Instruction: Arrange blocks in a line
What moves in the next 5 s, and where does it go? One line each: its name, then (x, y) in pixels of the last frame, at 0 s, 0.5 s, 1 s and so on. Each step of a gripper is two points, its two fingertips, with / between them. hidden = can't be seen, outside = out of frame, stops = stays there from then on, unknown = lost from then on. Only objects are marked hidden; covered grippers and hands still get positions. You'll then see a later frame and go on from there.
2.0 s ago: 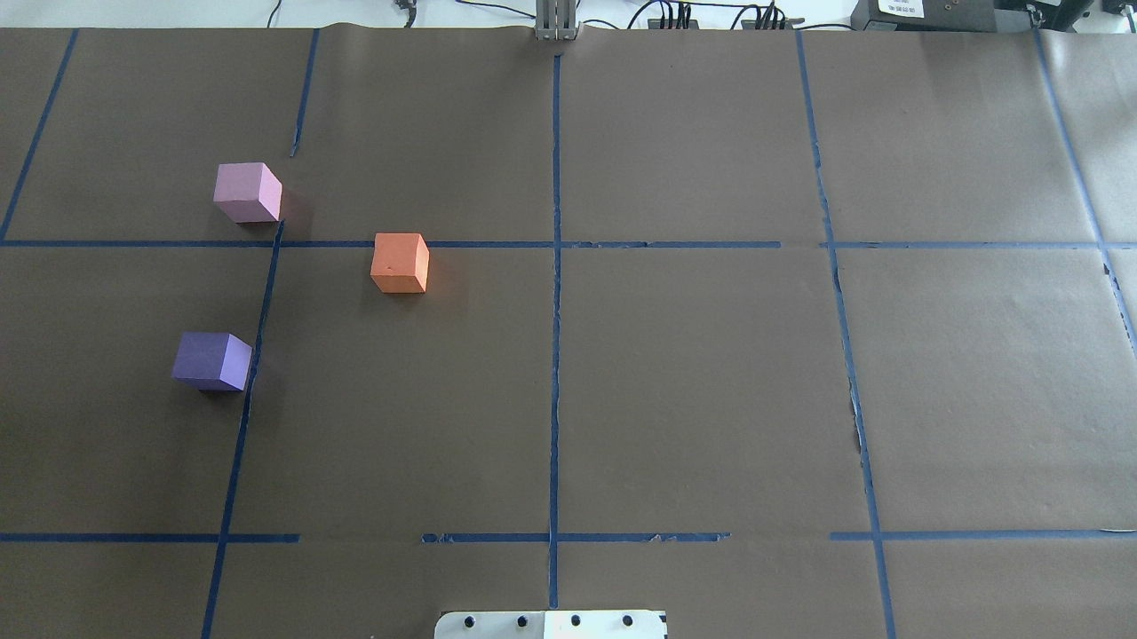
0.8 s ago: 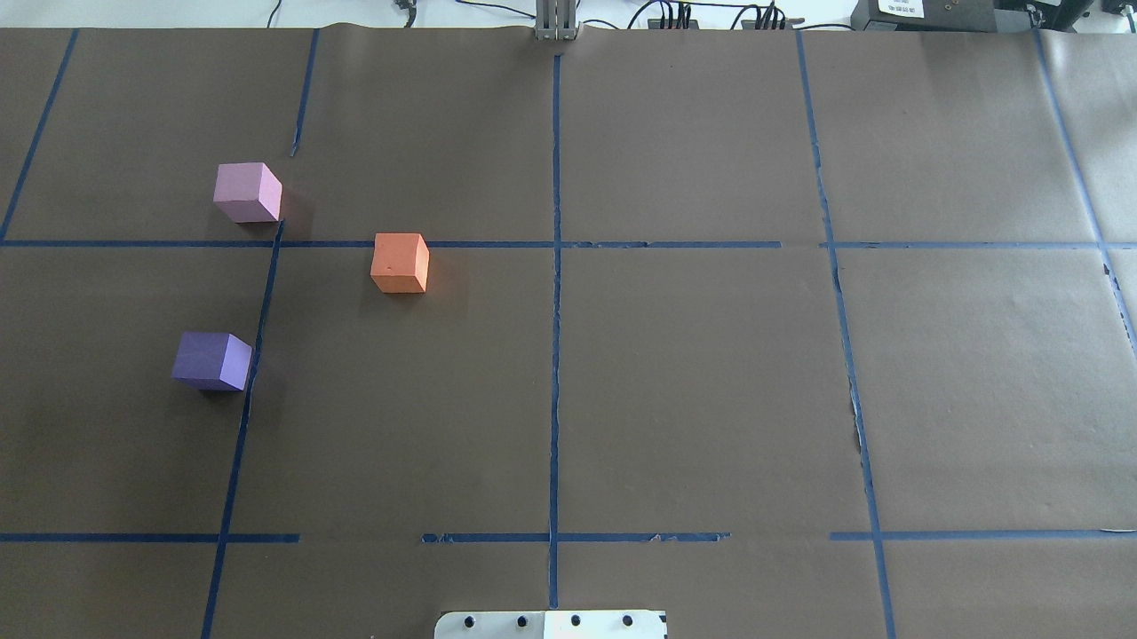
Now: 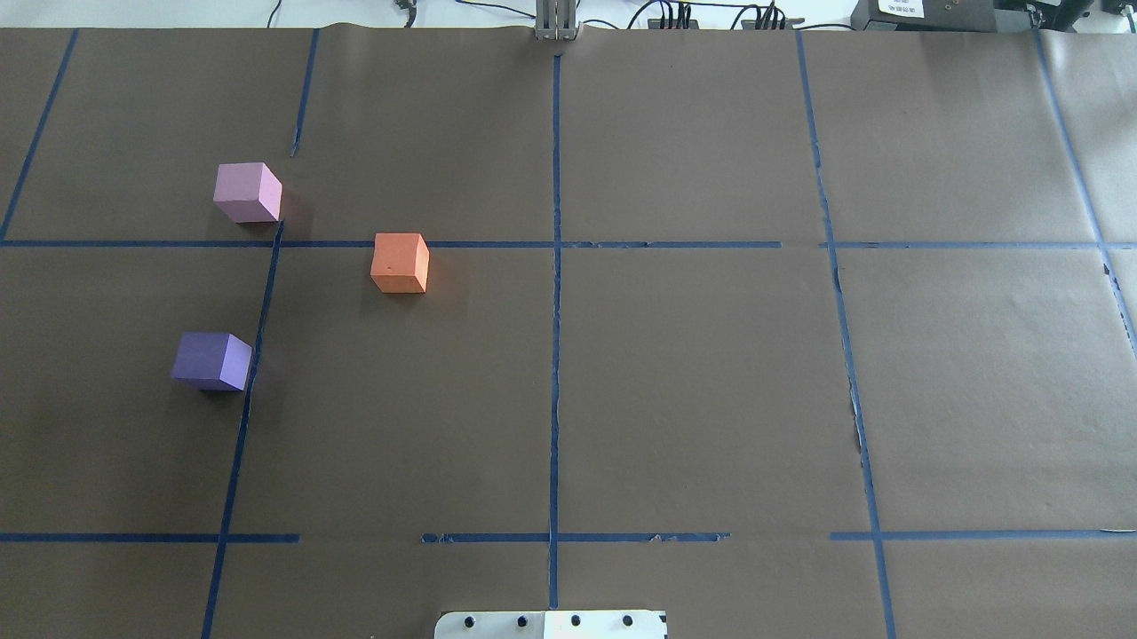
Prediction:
orange block: (400, 263) (400, 263) (400, 263) (400, 263) (400, 263) (400, 263) (400, 263) (400, 263) (400, 263) (400, 263) (398, 236)
robot's left gripper: outside outside outside (130, 173)/(199, 179) (312, 218)/(380, 224) (340, 244)/(407, 246) (356, 259)/(421, 261) (363, 258)/(427, 261) (367, 265)/(429, 267) (377, 272)/(428, 274) (387, 252)/(423, 253)

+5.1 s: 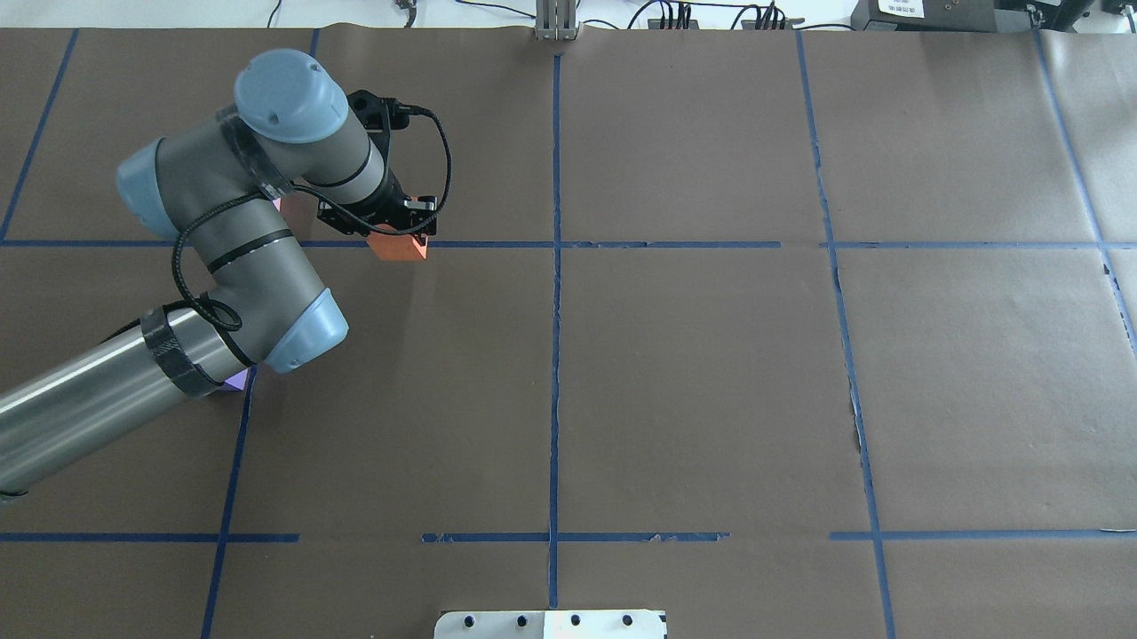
orange block: (398, 231) (300, 240) (202, 249) (196, 254) (206, 259) (216, 267) (225, 274) stops
robot's left gripper: (383, 241)/(420, 241) (281, 212)/(321, 211) (181, 256)/(220, 257) (184, 264)/(222, 264) (195, 269)/(231, 268) (213, 282)/(248, 281) (216, 285)/(251, 284) (214, 287)/(249, 285) (215, 288)/(250, 287) (217, 293)/(253, 292) (202, 290)/(261, 288)

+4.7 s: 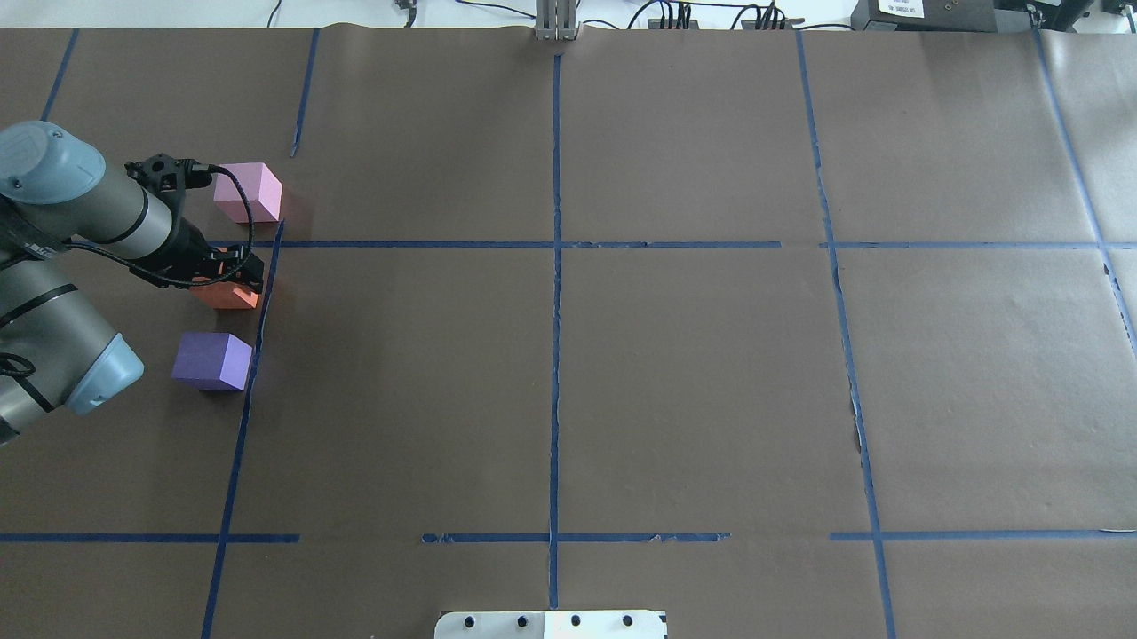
robot's left gripper: (208, 291)/(258, 290) (201, 290)/(261, 288) (200, 277)/(261, 276) (142, 220)/(210, 219) (82, 188)/(155, 190) outside outside outside outside outside outside

